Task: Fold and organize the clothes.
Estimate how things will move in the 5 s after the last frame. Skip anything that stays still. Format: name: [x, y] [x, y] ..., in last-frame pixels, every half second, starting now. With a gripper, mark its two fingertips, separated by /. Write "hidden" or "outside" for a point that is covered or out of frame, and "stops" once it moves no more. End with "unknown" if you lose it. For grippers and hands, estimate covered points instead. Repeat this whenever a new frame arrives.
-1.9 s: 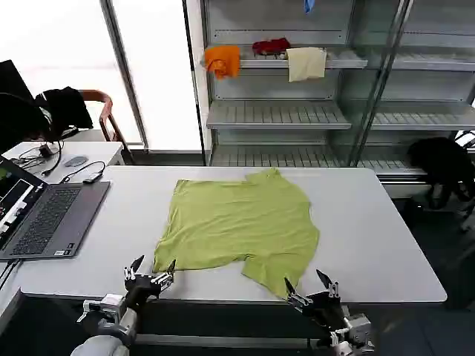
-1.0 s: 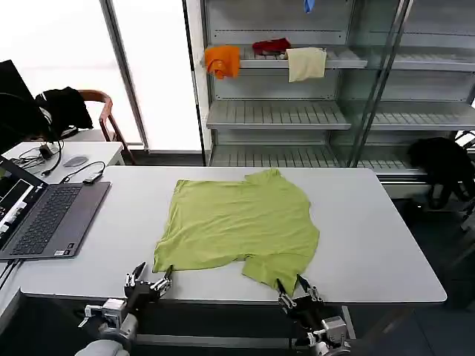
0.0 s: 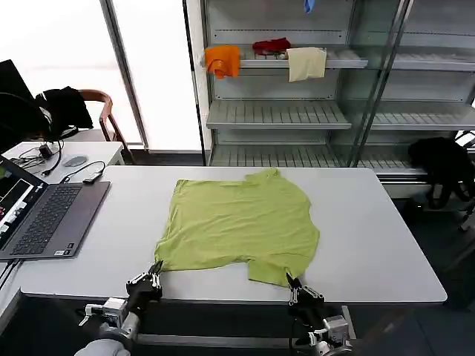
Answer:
green T-shirt: [241, 226] [241, 226] [242, 226] [242, 224] [242, 217] [241, 210] stops
robot's left gripper: [147, 259]/[174, 262] [158, 261]/[158, 261] [163, 264]/[163, 264] [164, 253]/[164, 253] [168, 230]/[168, 230] [170, 215]/[170, 215] [170, 213]/[171, 213] [157, 214]/[180, 214] [155, 208]/[178, 208] [162, 217]/[185, 219] [164, 222]/[187, 223]
robot's right gripper: [288, 270]/[288, 270] [287, 270]/[287, 270] [289, 269]/[289, 269] [294, 251]/[294, 251] [294, 225]/[294, 225] [287, 206]/[287, 206] [283, 197]/[283, 197] [270, 196]/[292, 192] [277, 194]/[299, 190] [300, 212]/[323, 209] [307, 226]/[322, 223]

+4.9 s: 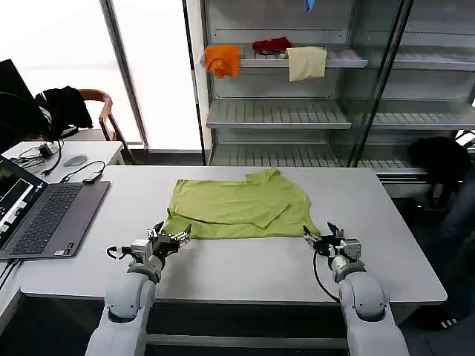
green T-shirt: [241, 208] [242, 208] [243, 208] [239, 217] [234, 227] [229, 234] [224, 241] [220, 246] stops
robot's left gripper: [166, 221]/[189, 222] [171, 225]/[174, 226] [172, 230]/[172, 230] [172, 233]/[172, 233] [157, 243]/[157, 243] [127, 263]/[154, 264] [115, 266]/[143, 266] [115, 234]/[143, 234] [139, 208]/[163, 210] [148, 203]/[170, 206] [147, 206]/[168, 208]
robot's right gripper: [305, 225]/[325, 222] [310, 227]/[310, 227] [311, 228]/[311, 228] [311, 232]/[311, 232] [307, 245]/[307, 245] [299, 270]/[299, 270] [292, 266]/[319, 261] [278, 228]/[304, 223] [263, 200]/[286, 197] [254, 192]/[275, 190] [253, 195]/[273, 192]

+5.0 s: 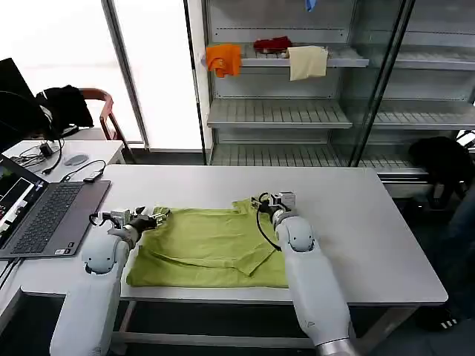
green T-shirt: [220, 246] [218, 244] [217, 242] [215, 242] [213, 242] [212, 247] [212, 252] [213, 256] [215, 257] [218, 259] [219, 259]
robot's left gripper: [147, 206]/[168, 208] [154, 210]/[163, 211] [159, 213]/[159, 213] [157, 211]/[157, 211] [153, 206]/[153, 206] [152, 214]/[152, 214] [147, 226]/[147, 226] [146, 233]/[146, 233] [141, 236]/[159, 240] [136, 235]/[160, 241] [135, 234]/[159, 238]
robot's right gripper: [253, 195]/[273, 192] [261, 198]/[264, 198] [262, 196]/[262, 196] [254, 192]/[254, 192] [258, 193]/[258, 193] [263, 206]/[263, 206] [267, 224]/[267, 224] [272, 233]/[272, 233] [276, 237]/[276, 237] [274, 240]/[299, 232] [290, 236]/[314, 228]

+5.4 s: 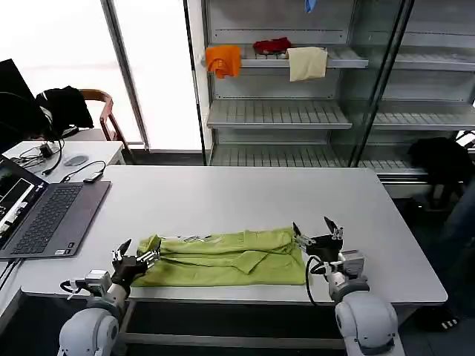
green T-shirt: [220, 259] [221, 259] [222, 259] [221, 259] [190, 257] [150, 251] [156, 251] [179, 254] stops
robot's left gripper: [133, 238]/[158, 239] [129, 248]/[152, 245] [149, 251]/[150, 251] [153, 252]/[153, 252] [126, 240]/[126, 240] [78, 211]/[78, 211] [125, 209]/[125, 209] [187, 222]/[187, 222] [198, 232]/[212, 238] [207, 237]/[231, 248] [191, 220]/[218, 228]
robot's right gripper: [296, 217]/[323, 212] [296, 209]/[323, 205] [295, 208]/[322, 205] [299, 206]/[326, 204] [302, 208]/[329, 205] [303, 213]/[330, 210] [306, 217]/[334, 214] [309, 219]/[337, 215] [306, 220]/[334, 217] stops

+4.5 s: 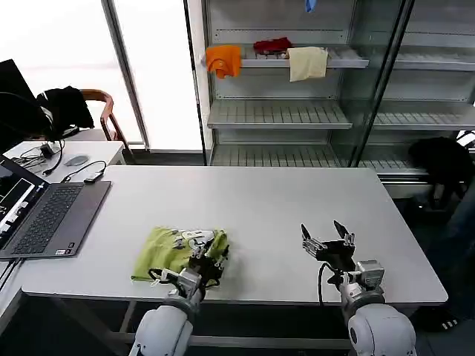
green T-shirt: [180, 257] [180, 257] [180, 257] [181, 257] [182, 257] [172, 252] [157, 246] [98, 230] [96, 227] [144, 229] [203, 231]
robot's left gripper: [207, 237]/[231, 248] [191, 220]/[218, 228] [137, 230]/[162, 232] [138, 241]/[162, 242] [154, 247]/[154, 247] [153, 248]/[154, 248] [132, 231]/[133, 231] [74, 209]/[74, 209] [76, 198]/[77, 198] [171, 223]/[172, 224] [212, 206]/[236, 216]
robot's right gripper: [304, 222]/[332, 218] [304, 222]/[331, 219] [295, 221]/[322, 217] [299, 223]/[326, 219] [299, 223]/[326, 219] [299, 222]/[327, 217] [301, 222]/[329, 218] [295, 223]/[322, 219] [299, 230]/[325, 227] [315, 235]/[342, 232] [315, 233]/[342, 230]

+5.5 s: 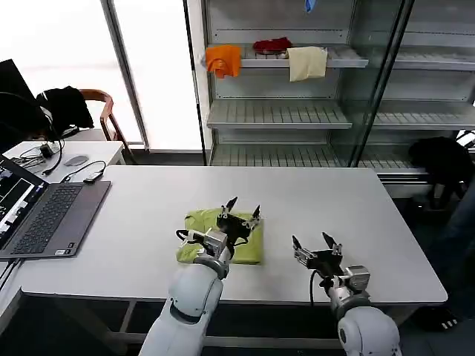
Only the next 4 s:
green T-shirt: [222, 237] [224, 237] [225, 237] [227, 237] [260, 237] stops
robot's left gripper: [236, 198]/[261, 208] [186, 200]/[211, 206] [129, 205]/[155, 207] [115, 208]/[142, 208] [118, 208]/[145, 208] [120, 210]/[146, 210] [116, 212]/[143, 212] [110, 211]/[137, 210] [116, 209]/[142, 208]
robot's right gripper: [297, 233]/[323, 229] [255, 235]/[277, 234] [247, 238]/[247, 238] [255, 237]/[255, 237] [275, 234]/[297, 237] [293, 238]/[316, 238] [311, 241]/[336, 239] [359, 235]/[388, 233] [387, 228]/[417, 227]

